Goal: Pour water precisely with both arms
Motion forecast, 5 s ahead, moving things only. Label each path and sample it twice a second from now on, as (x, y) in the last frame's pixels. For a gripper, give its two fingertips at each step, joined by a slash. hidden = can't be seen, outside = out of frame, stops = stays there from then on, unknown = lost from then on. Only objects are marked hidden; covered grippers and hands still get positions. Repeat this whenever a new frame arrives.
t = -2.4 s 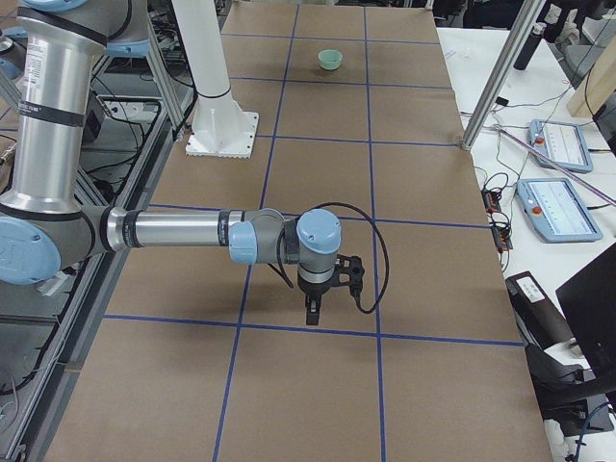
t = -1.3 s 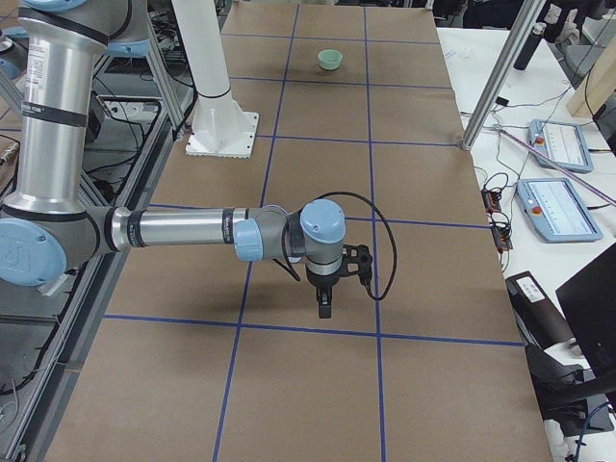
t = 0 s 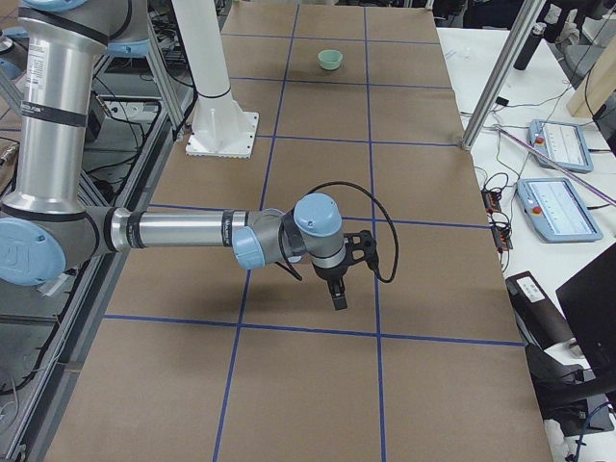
pale green bowl: (330, 60) (330, 60) (330, 60) (330, 60) (328, 61) (331, 73) (334, 89) (337, 104) (335, 117) (334, 129) (334, 133)
robot's left gripper: (356, 0)/(348, 7) (344, 21)/(340, 28) (337, 39)/(333, 47) (332, 50)/(329, 56) (330, 56)/(330, 56) (335, 62)/(335, 62) (342, 79)/(342, 80) (335, 108)/(335, 108) (335, 125)/(335, 125) (337, 119)/(335, 125) (335, 83)/(331, 94)
robot's right gripper: (334, 273)/(341, 304) (334, 273)/(341, 304) (333, 273)/(340, 304) (333, 273)/(340, 305) (333, 274)/(341, 305) (334, 273)/(341, 305) (334, 273)/(341, 304) (334, 273)/(341, 304) (333, 273)/(341, 304) (334, 272)/(341, 304) (340, 253)/(344, 284)

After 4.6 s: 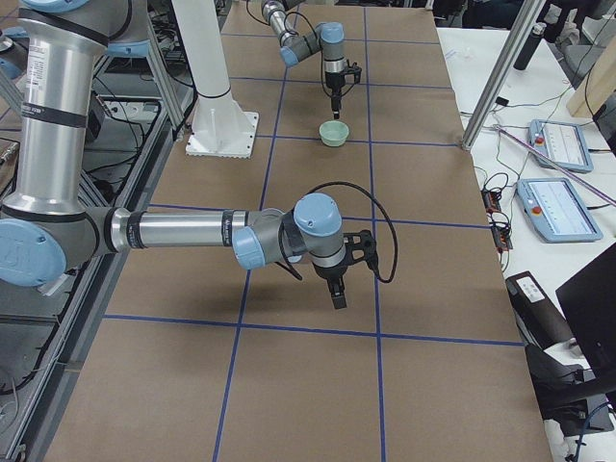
robot's left gripper: (337, 111)/(335, 119) (336, 71)/(331, 82) (350, 28)/(341, 38) outside/(344, 9) stops
robot's right gripper: (335, 270)/(341, 302) (340, 243)/(343, 273) (327, 204)/(326, 232) (307, 180)/(300, 205) (301, 195)/(290, 216) (297, 208)/(282, 227) (292, 213)/(276, 229) (292, 226)/(275, 242) (294, 231)/(277, 247) (296, 239)/(279, 254) (303, 245)/(285, 260)

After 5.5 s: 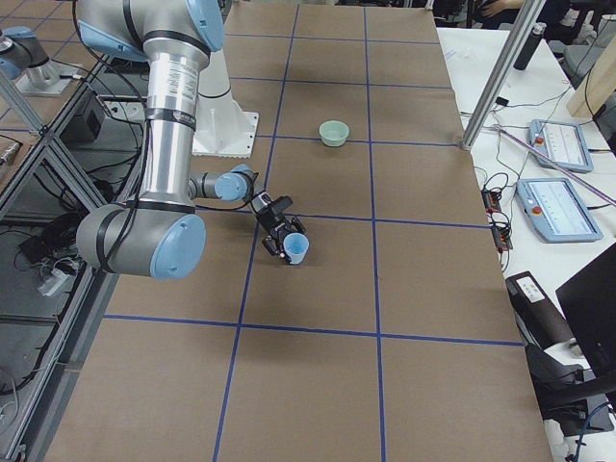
light blue cup: (295, 248) (306, 249) (324, 231) (347, 200) (347, 179) (345, 159) (339, 150) (333, 141) (328, 135) (326, 133) (323, 131)
robot's left gripper: outside/(344, 5) outside/(343, 6) outside outside outside outside outside stops
robot's right gripper: (308, 249)/(292, 262) (320, 252)/(306, 263) (343, 230)/(330, 241) (356, 201)/(350, 213) (351, 176)/(354, 188) (344, 157)/(352, 168) (336, 143)/(348, 151) (330, 136)/(342, 143) (326, 132)/(337, 139) (323, 128)/(334, 135) (321, 129)/(332, 135)

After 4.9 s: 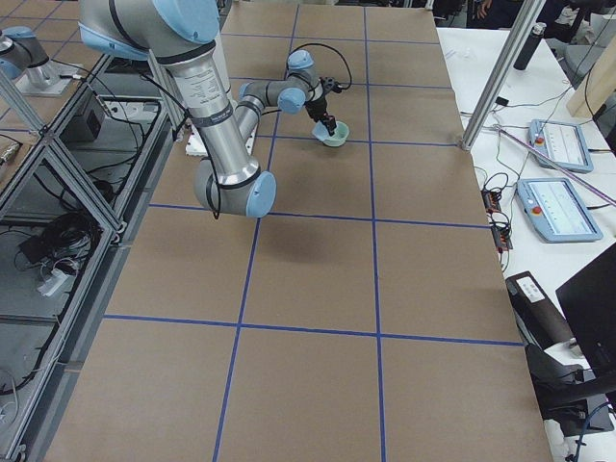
light blue cup: (323, 131) (322, 133) (321, 132) (319, 131) (319, 129) (320, 128) (328, 124) (337, 120) (345, 115) (351, 127) (356, 141)
robot's right gripper: (321, 128)/(332, 135) (320, 131)/(330, 138) (319, 132)/(329, 138) (318, 131)/(328, 137) (316, 131)/(326, 137) (317, 130)/(327, 136) (338, 114)/(347, 123) (343, 112)/(352, 122) (344, 113)/(353, 123) (347, 118)/(355, 128) (357, 129)/(364, 140)

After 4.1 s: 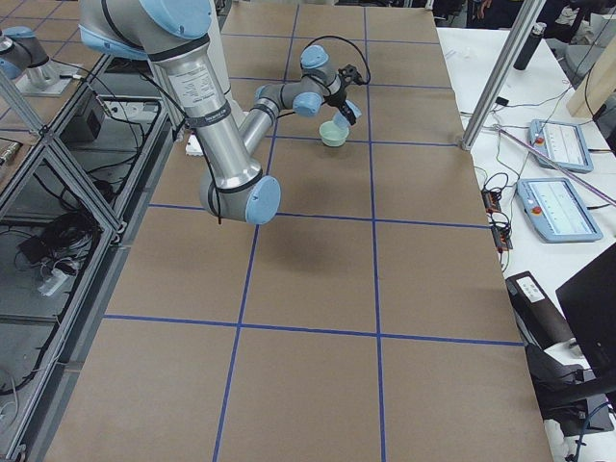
light blue cup: (346, 115) (352, 129) (357, 143) (362, 166) (367, 199) (365, 227) (362, 239) (360, 243) (358, 247) hidden hidden
robot's right gripper: (344, 114)/(353, 124) (348, 119)/(356, 129) (358, 132)/(365, 143) (362, 175)/(368, 189) (369, 208)/(374, 222) (367, 230)/(371, 246) (366, 236)/(371, 256) (367, 232)/(372, 253) (379, 228)/(385, 252) (391, 235)/(399, 261) (384, 262)/(393, 292)

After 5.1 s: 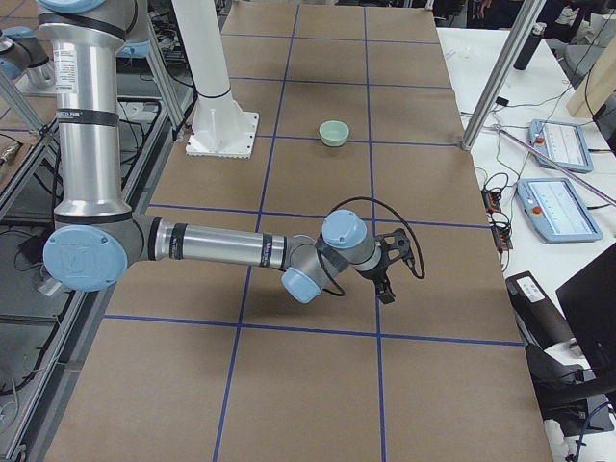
pale green bowl: (334, 133) (334, 133) (334, 133) (334, 133) (334, 133) (334, 133) (334, 133) (335, 125) (337, 116) (338, 103) (338, 81)
robot's left gripper: outside outside/(355, 5) (358, 28)/(356, 37) (342, 70)/(338, 81) (331, 101)/(331, 112) (331, 114)/(331, 124) (330, 122)/(330, 127) (332, 126)/(332, 126) (337, 116)/(337, 116) (338, 93)/(338, 94) (342, 67)/(342, 67)
robot's right gripper: (382, 267)/(391, 297) (370, 300)/(383, 332) (359, 302)/(370, 337) (355, 301)/(365, 336) (355, 301)/(364, 335) (354, 301)/(364, 336) (354, 302)/(364, 336) (354, 302)/(363, 337) (353, 303)/(362, 338) stops

